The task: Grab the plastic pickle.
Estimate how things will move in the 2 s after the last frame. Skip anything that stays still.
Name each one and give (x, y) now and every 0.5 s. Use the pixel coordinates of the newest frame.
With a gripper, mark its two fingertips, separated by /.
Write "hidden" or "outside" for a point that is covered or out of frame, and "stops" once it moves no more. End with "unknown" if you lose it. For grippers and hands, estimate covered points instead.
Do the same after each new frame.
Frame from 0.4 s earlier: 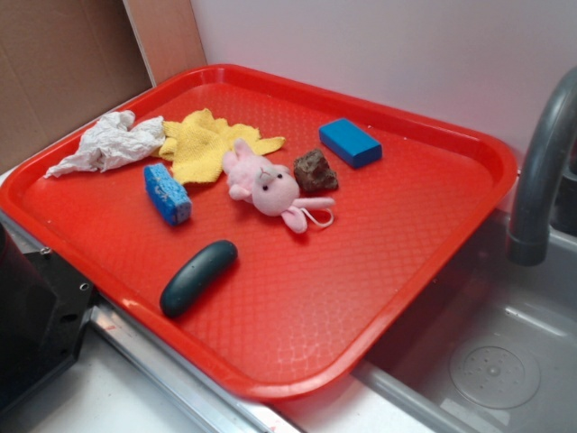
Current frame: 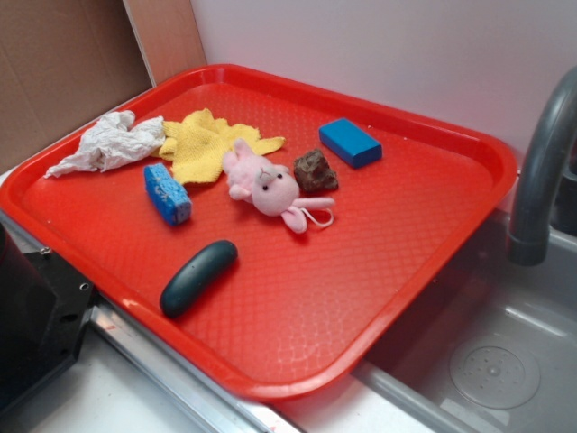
dark green plastic pickle: (198, 276) (198, 276) (198, 276) (192, 229) (114, 80)
black robot gripper: outside outside (155, 257)/(219, 289) (167, 232)/(211, 254) (92, 88)/(132, 106)

